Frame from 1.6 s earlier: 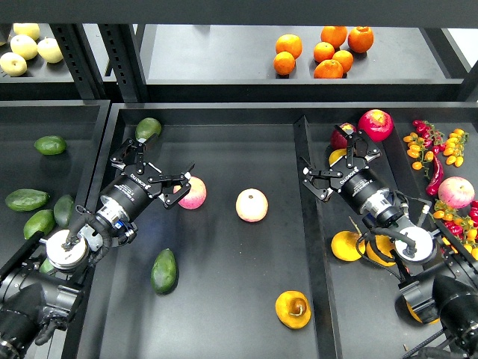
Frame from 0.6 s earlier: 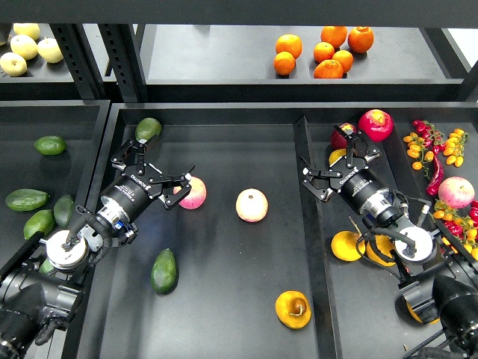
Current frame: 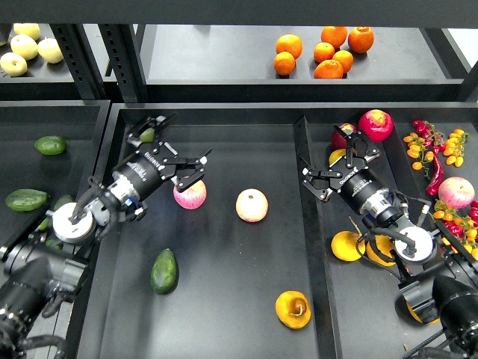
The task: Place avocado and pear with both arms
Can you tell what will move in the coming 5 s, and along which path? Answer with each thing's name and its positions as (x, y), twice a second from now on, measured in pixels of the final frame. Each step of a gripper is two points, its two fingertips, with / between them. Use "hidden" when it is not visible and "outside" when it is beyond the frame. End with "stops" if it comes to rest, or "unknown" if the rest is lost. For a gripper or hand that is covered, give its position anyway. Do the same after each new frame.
dark green avocado: (164, 271) (164, 271) (164, 271) (164, 271) (164, 271) (164, 271) (164, 271) (163, 273) (158, 277) (156, 260) (153, 234)
robot's left gripper: (202, 118)/(229, 153) (194, 125)/(199, 168) (163, 159)/(145, 194) (158, 200)/(129, 224) (161, 233)/(130, 254) (167, 246)/(135, 265) (169, 257)/(136, 275) (169, 265)/(137, 281) (160, 275)/(142, 284) (162, 263)/(152, 269) (150, 231)/(144, 238)
robot's right gripper: (344, 132)/(312, 159) (344, 133)/(312, 160) (344, 137)/(312, 164) (344, 140)/(312, 167) (344, 142)/(312, 169) (344, 144)/(312, 171) (344, 145)/(312, 172) stops

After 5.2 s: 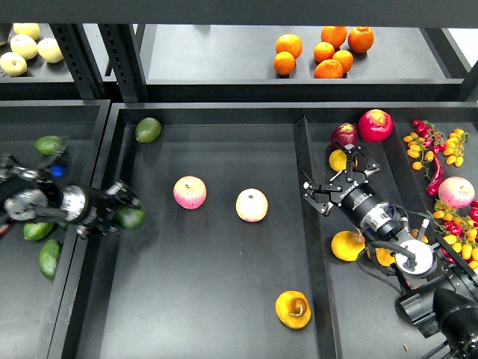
dark green avocado: (130, 215) (88, 211) (47, 206) (7, 206) (0, 221) hidden hidden hidden hidden (0, 268) (11, 269)
robot's left gripper: (125, 213)/(119, 220) (66, 189)/(62, 197) (23, 196)/(19, 206) outside outside outside outside outside outside outside outside

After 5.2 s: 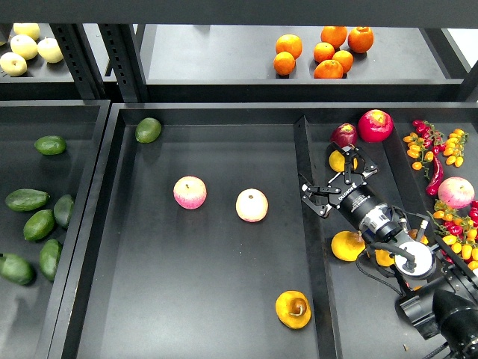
dark green avocado: (16, 269) (25, 252) stops
robot's left gripper: outside (5, 252)/outside (71, 182)/(83, 214) (135, 135)/(160, 163) (136, 110)/(169, 133) (131, 114)/(167, 136) (142, 129)/(177, 153) (145, 137)/(179, 162) stops
robot's right gripper: (342, 150)/(311, 176) (342, 150)/(311, 176) (342, 149)/(311, 176) (341, 150)/(310, 176) (342, 149)/(310, 176) (337, 149)/(306, 177) (284, 157)/(272, 198) (303, 190)/(309, 231) (324, 229)/(344, 264) (311, 270)/(336, 303) (301, 279)/(325, 313)

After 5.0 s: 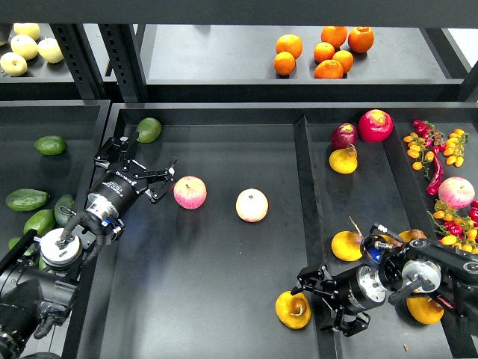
yellow pear: (293, 310) (293, 309) (291, 301) (290, 292) (294, 263) (337, 264) (368, 279) (364, 305) stops
robot's right gripper: (301, 280)/(325, 313) (301, 289)/(321, 316) (306, 298)/(312, 307) (306, 291)/(307, 292) (313, 243)/(314, 244) (375, 241)/(376, 243) (386, 277)/(386, 279) (381, 293)/(384, 300) (377, 281)/(387, 310) (387, 247)/(395, 288) (390, 162)/(381, 203)

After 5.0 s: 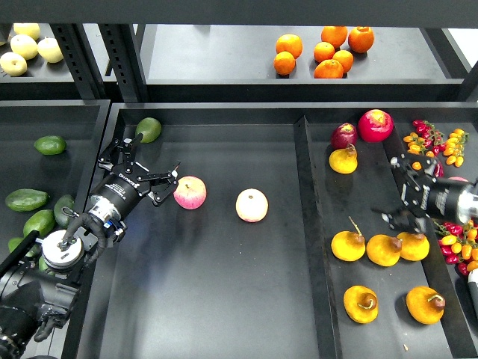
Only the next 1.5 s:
robot's left gripper: (151, 142)/(183, 167) (151, 136)/(185, 162) (151, 134)/(184, 159) (151, 131)/(185, 156)
robot's right gripper: (390, 162)/(381, 203) (343, 157)/(324, 192) (324, 149)/(298, 179) (343, 144)/(313, 170)

